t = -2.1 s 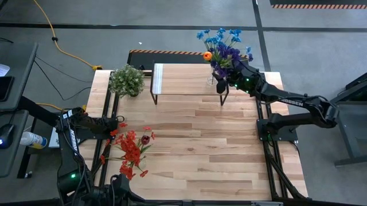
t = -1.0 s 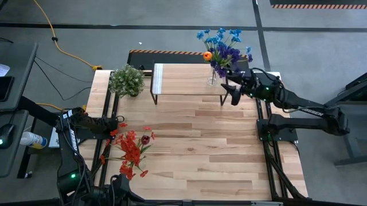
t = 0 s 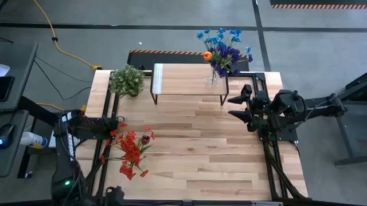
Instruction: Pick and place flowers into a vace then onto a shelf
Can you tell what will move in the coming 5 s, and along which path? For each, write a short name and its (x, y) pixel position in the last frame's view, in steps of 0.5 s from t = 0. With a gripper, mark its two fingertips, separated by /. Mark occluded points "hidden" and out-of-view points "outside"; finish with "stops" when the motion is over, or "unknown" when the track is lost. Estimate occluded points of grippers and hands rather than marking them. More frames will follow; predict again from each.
robot's left gripper: outside outside outside (112, 202)/(114, 205) (120, 188)/(123, 191) (128, 181)/(131, 184) (130, 183)/(133, 186) (130, 182)/(133, 186) (129, 174)/(136, 180) (133, 168)/(139, 175) (133, 162)/(139, 170)
robot's right gripper: (228, 111)/(226, 101) (229, 114)/(227, 103) (231, 118)/(228, 107) stops

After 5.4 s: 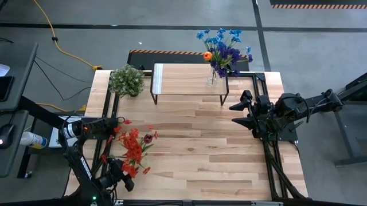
glass vase with red flowers: (134, 151) (134, 151) (135, 149) (137, 147) (138, 148) stops
robot's left gripper: (133, 161)/(139, 168) (131, 156)/(137, 164) (135, 153)/(141, 160) (138, 149)/(144, 156) (138, 151)/(144, 157) (138, 152)/(144, 158) (139, 152)/(145, 158) (139, 151)/(146, 159) (139, 149)/(148, 162) (140, 148)/(149, 160) (142, 145)/(152, 156)

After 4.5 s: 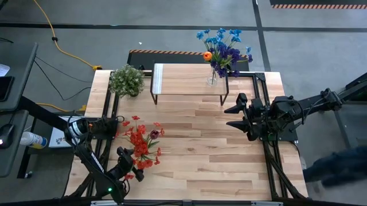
glass vase with red flowers: (140, 148) (140, 148) (140, 148) (141, 148) (140, 149) (139, 143) (144, 125) (147, 99) (156, 76) (165, 57) (167, 50)
robot's left gripper: (140, 148)/(149, 160) (142, 145)/(152, 156) (141, 146)/(150, 155) (142, 148)/(148, 154) (144, 148)/(150, 154) (147, 145)/(153, 152) (151, 132)/(158, 139) (153, 105)/(161, 111) (155, 85)/(164, 90) (167, 71)/(176, 75) (169, 62)/(177, 65)
robot's right gripper: (226, 123)/(223, 112) (226, 123)/(223, 112) (226, 123)/(223, 112) (226, 123)/(223, 112) (226, 123)/(223, 112) (225, 121)/(223, 111) (225, 121)/(223, 111) (225, 121)/(223, 111) (235, 112)/(232, 102) (245, 111)/(242, 102) (263, 106)/(258, 98)

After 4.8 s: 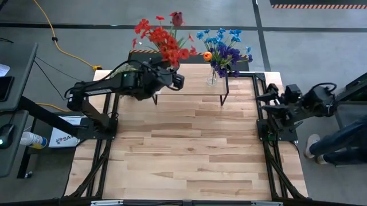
robot's left gripper: (168, 63)/(177, 67) (171, 61)/(179, 63) (170, 62)/(177, 65) (168, 65)/(176, 68) (169, 67)/(177, 69) (168, 68)/(177, 71) (168, 67)/(177, 70) (168, 67)/(177, 71) (168, 68)/(177, 71) (167, 67)/(178, 71) (167, 69)/(180, 74)

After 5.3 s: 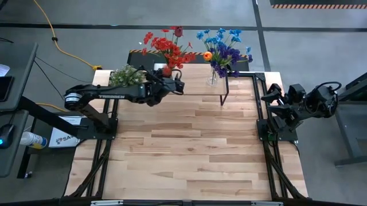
robot's left gripper: (165, 68)/(178, 73) (164, 69)/(178, 74) (164, 73)/(177, 80) (166, 79)/(179, 88) (167, 91)/(178, 102) (156, 94)/(165, 107) (142, 94)/(149, 107) (136, 97)/(140, 110) (135, 102)/(138, 114) (138, 107)/(140, 119) (140, 110)/(141, 122)
robot's right gripper: (265, 107)/(259, 99) (265, 108)/(259, 99) (265, 108)/(259, 99) (265, 108)/(259, 99) (265, 108)/(259, 100) (265, 108)/(259, 100) (267, 115)/(261, 105) (276, 117)/(268, 107) (272, 121)/(265, 111) (260, 130)/(253, 120) (256, 130)/(250, 120)

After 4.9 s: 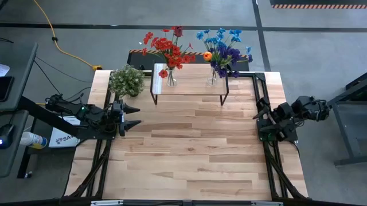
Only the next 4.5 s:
robot's right gripper: (259, 130)/(253, 119) (246, 135)/(241, 125) (248, 138)/(241, 128) (249, 140)/(242, 130) (239, 133)/(235, 123) (236, 128)/(233, 118) (236, 129)/(233, 120) stops

